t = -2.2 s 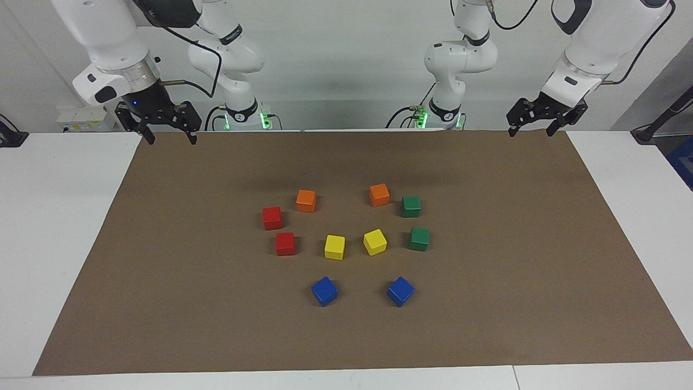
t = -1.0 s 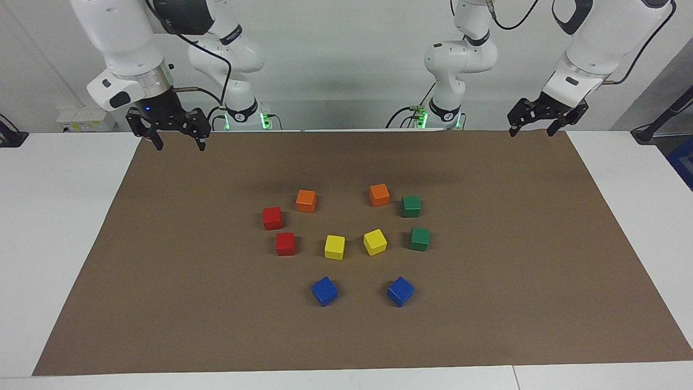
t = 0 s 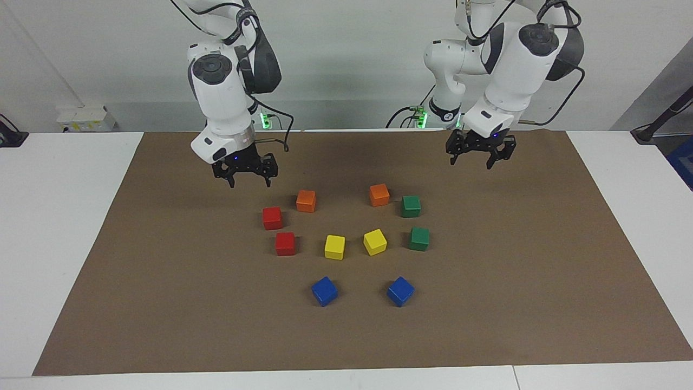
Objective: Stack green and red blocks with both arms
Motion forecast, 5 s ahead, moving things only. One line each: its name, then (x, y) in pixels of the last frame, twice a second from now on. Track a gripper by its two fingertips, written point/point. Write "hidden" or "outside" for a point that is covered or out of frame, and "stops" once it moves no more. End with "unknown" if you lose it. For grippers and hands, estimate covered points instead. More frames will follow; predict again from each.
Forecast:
red block: (273, 218) (273, 218) (273, 218) (273, 218) (273, 218) (268, 217) (231, 221) (195, 232) (193, 238) stops
green block: (410, 206) (410, 206) (410, 206) (410, 206) (410, 206) (410, 206) (411, 206) (427, 200) (479, 176) (527, 160) (541, 168)
robot's left gripper: (455, 162)/(489, 166) (423, 197)/(454, 200) (414, 207)/(444, 209) (405, 208)/(434, 209) (401, 209)/(429, 211) (396, 211)/(423, 213) (400, 210)/(416, 212) (408, 209)/(425, 209) (467, 177)/(485, 176) (523, 157)/(541, 158) (532, 170)/(549, 170)
robot's right gripper: (234, 185)/(267, 185) (242, 199)/(273, 198) (252, 209)/(282, 209) (254, 215)/(283, 215) (255, 217)/(284, 217) (262, 219)/(279, 218) (217, 224)/(236, 222) (186, 233)/(204, 232) (186, 239)/(204, 237) (186, 243)/(204, 241) (182, 243)/(208, 241)

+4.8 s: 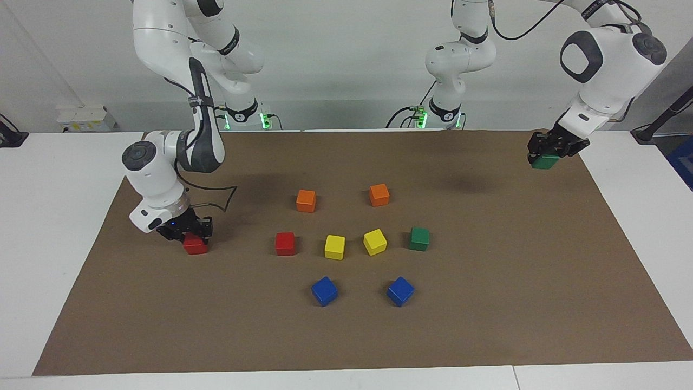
red block: (285, 244) (285, 244) (285, 244) (285, 244) (285, 244) (285, 244) (285, 244) (244, 235) (204, 232) (185, 233) (188, 232)
green block: (545, 159) (537, 177) (527, 195) (522, 200) stops
robot's left gripper: (532, 161)/(550, 162) (525, 181)/(541, 182) (517, 201)/(532, 202) (513, 205)/(528, 205) (512, 206)/(527, 206) (516, 203)/(543, 204) (500, 202)/(532, 205) (444, 214)/(477, 219) (415, 231)/(446, 238) (407, 237)/(437, 245) (404, 237)/(433, 245)
robot's right gripper: (187, 244)/(205, 242) (176, 236)/(207, 233) (199, 214)/(235, 214) (252, 246)/(287, 247) (270, 255)/(302, 254) (268, 247)/(299, 246) (271, 247)/(298, 246) (243, 240)/(262, 240) (168, 235)/(189, 233) (176, 234)/(196, 232) (178, 236)/(198, 233)

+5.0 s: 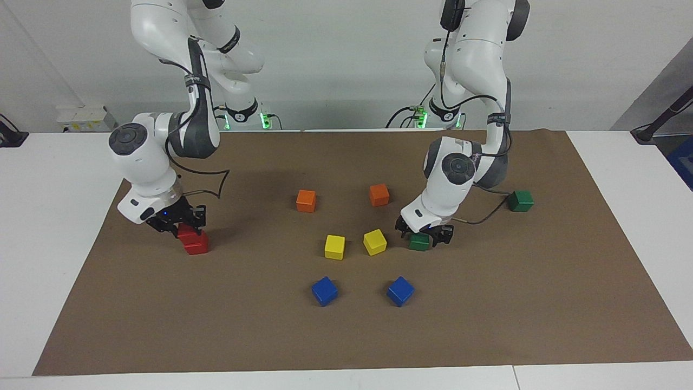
green block: (419, 238) (418, 238) (433, 234) (492, 199) (540, 189) (543, 193) (536, 196) (536, 195) stops
robot's left gripper: (404, 237)/(433, 245) (406, 239)/(425, 244) (419, 236)/(436, 240) (479, 199)/(498, 201) (534, 184)/(552, 187) (528, 195)/(545, 197) (524, 199)/(540, 200) (525, 198)/(541, 199) (521, 198)/(537, 198) (520, 197)/(536, 198) (517, 195)/(544, 196)
robot's right gripper: (179, 236)/(198, 233) (179, 236)/(198, 234) (178, 236)/(199, 233) (169, 234)/(203, 230) (159, 209)/(197, 204) (162, 177)/(200, 173) (158, 157)/(196, 155) (147, 138)/(187, 137) stops

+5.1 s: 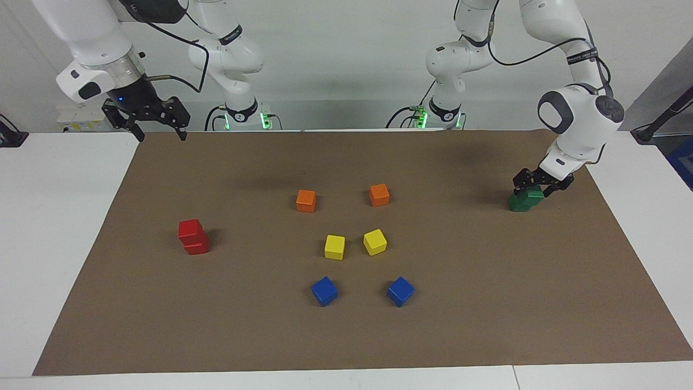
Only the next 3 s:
robot's left gripper: (518, 193)/(546, 195) (546, 171)/(577, 173) (550, 136)/(583, 133) (548, 128)/(582, 126) (542, 139)/(575, 136) stops

